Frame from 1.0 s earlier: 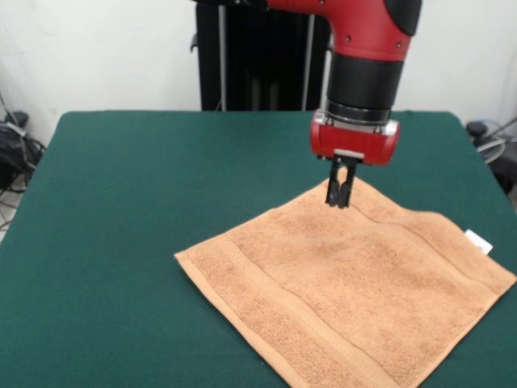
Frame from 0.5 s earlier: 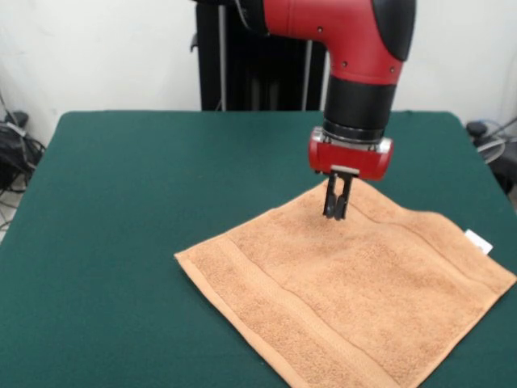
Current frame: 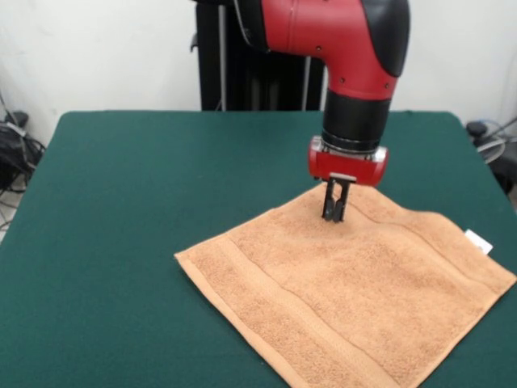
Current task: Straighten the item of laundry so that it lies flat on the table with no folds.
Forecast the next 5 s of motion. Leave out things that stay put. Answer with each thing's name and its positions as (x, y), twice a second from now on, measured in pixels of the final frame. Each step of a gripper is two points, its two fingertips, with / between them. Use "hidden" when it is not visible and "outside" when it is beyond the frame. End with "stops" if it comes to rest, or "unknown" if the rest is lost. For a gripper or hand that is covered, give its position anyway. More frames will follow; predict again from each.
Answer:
orange towel: (350, 281) (351, 280) (351, 280) (351, 280) (351, 280) (350, 278) (347, 267) (347, 266) (348, 264) (349, 260) (350, 259)
red gripper with black fingers: (327, 219)/(337, 221) (334, 214)/(344, 216) (334, 214)/(344, 216) (334, 214)/(344, 216) (334, 213)/(344, 215) (331, 203)/(340, 205) (322, 188)/(331, 190) (323, 189)/(332, 190) (329, 187)/(338, 188) (333, 179)/(347, 182) (325, 166)/(358, 171)

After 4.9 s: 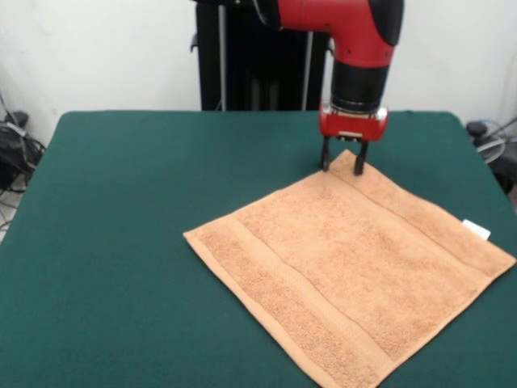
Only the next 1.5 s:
red gripper with black fingers: (325, 170)/(358, 174) (326, 153)/(360, 158) (338, 146)/(374, 150) (339, 144)/(376, 148)

